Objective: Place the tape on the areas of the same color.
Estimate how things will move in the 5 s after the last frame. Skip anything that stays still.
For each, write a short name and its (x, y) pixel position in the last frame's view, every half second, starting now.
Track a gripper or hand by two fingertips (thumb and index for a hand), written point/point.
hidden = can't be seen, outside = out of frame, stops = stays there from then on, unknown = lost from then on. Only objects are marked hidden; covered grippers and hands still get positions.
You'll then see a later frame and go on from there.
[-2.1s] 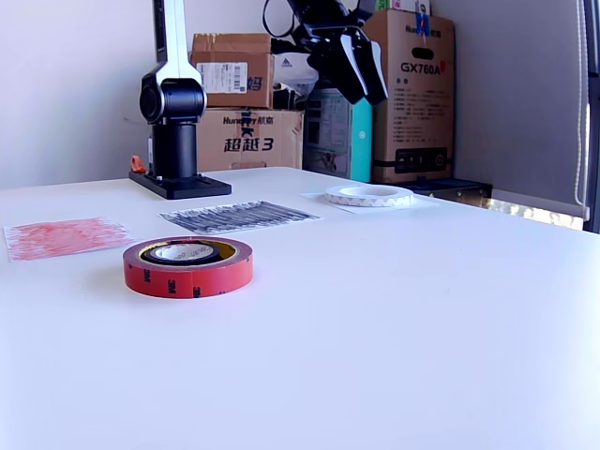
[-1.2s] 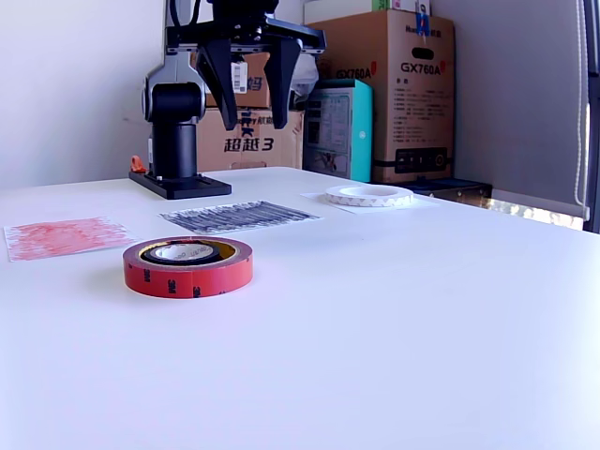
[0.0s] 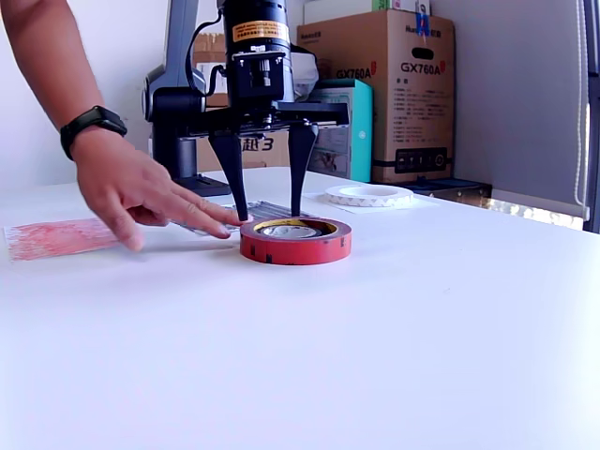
red tape roll: (295, 241) (297, 240) (298, 241) (300, 248) (303, 259) (306, 271) stops
black tape roll: (290, 239) (290, 238) (290, 238) (292, 244) (295, 255) (298, 265) stops
black robot gripper: (244, 220)/(295, 217) (324, 191)/(370, 186) (347, 199)/(389, 194) (341, 207)/(386, 202) (339, 204)/(388, 198) (337, 202)/(390, 194) (342, 215)/(398, 206) (331, 227)/(389, 217) (317, 239)/(377, 231) (307, 238)/(367, 231) (283, 241)/(342, 236)
human hand with wristwatch: (137, 248)/(227, 235) outside (231, 203)/(297, 217) outside outside outside outside outside outside outside (3, 202)/(9, 215)

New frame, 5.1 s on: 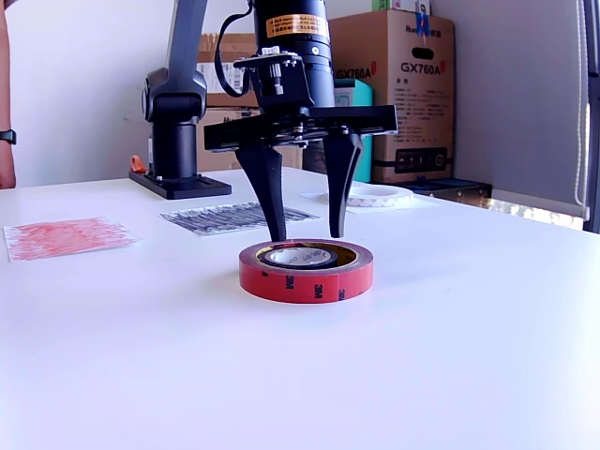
black tape roll: (298, 265) (298, 265) (298, 265) (298, 265) (296, 265) (294, 265) (294, 265) (294, 264) (298, 205) (300, 125) (279, 136)
black robot gripper: (278, 242)/(337, 237) (281, 249)/(339, 245) (289, 257)/(346, 254) (295, 262)/(351, 259) (295, 262)/(348, 260) (295, 263)/(346, 262) (295, 269)/(342, 268) (302, 274)/(337, 273) (320, 211)/(341, 211) (318, 132)/(338, 131) (293, 142)/(312, 142)
human hand with wristwatch: (3, 202)/(9, 215) (14, 202)/(21, 216) (17, 204)/(25, 218) stops

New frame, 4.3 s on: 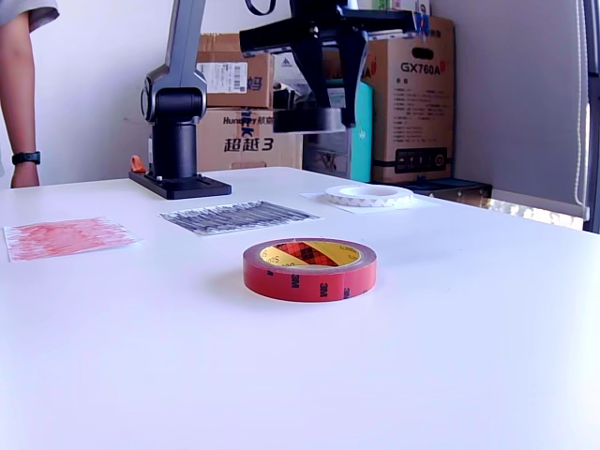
black tape roll: (308, 121) (288, 132) (267, 143) (262, 148) (253, 155) (235, 172) (233, 183) (233, 189) (243, 212) stops
black robot gripper: (328, 127)/(349, 127) (303, 138)/(322, 138) (277, 149)/(296, 149) (271, 154)/(288, 155) (261, 160)/(278, 161) (245, 177)/(261, 177) (240, 186)/(256, 187) (242, 187)/(259, 188) (243, 188)/(262, 188) (251, 152)/(274, 152) (305, 170)/(334, 167)

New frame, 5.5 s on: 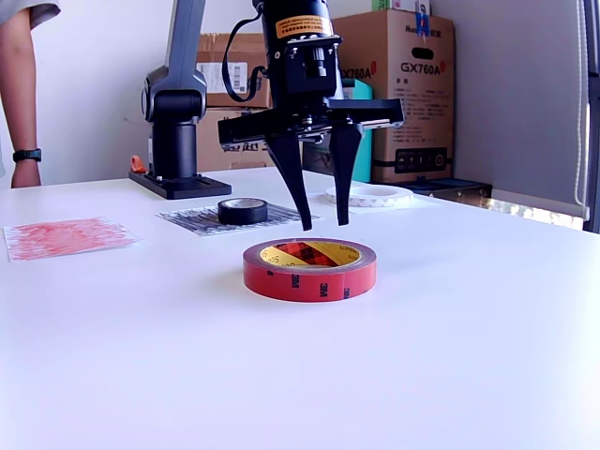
red tape roll: (309, 270) (309, 270) (309, 270) (309, 270) (303, 259) (270, 206) (238, 153) (169, 152) (88, 181) (62, 193) (60, 210)
black robot gripper: (307, 230)/(343, 224) (347, 210)/(397, 202) (352, 241)/(399, 233) (348, 253)/(389, 246) (339, 253)/(374, 247) (309, 204)/(338, 200) (279, 155)/(302, 152) (208, 155)/(228, 153) (123, 183)/(142, 183) (95, 196)/(114, 196) (93, 211)/(111, 212)
human hand with wristwatch: (17, 203)/(26, 217) (17, 203)/(26, 217) (17, 204)/(26, 218) (18, 204)/(27, 218) (19, 204)/(28, 218) (18, 203)/(28, 217) (18, 201)/(27, 215) (19, 198)/(29, 212) (22, 195)/(31, 209) stops

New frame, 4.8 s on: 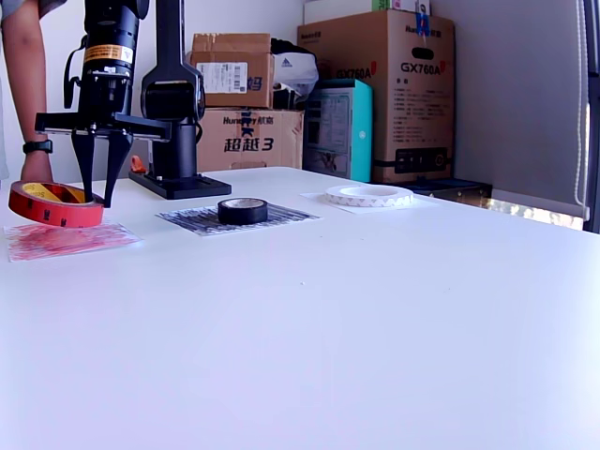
red tape roll: (56, 204) (67, 218) (64, 225) (66, 228) stops
black robot gripper: (89, 206)/(107, 207) (99, 219)/(117, 220) (91, 219)/(114, 220) (131, 155)/(160, 158) (167, 100)/(199, 106) (187, 87)/(213, 90) (207, 73)/(228, 74) (224, 60)/(240, 59) (231, 52)/(246, 48) (233, 60)/(247, 53) (231, 81)/(245, 74)
human hand with wristwatch: (26, 194)/(36, 208) (24, 194)/(34, 208) (24, 195)/(34, 209) (24, 196)/(33, 210) (23, 197)/(32, 211) (19, 198)/(28, 212) (14, 199)/(24, 213) (10, 188)/(18, 206) (4, 132)/(8, 164) (47, 77)/(51, 100) (119, 53)/(131, 60)

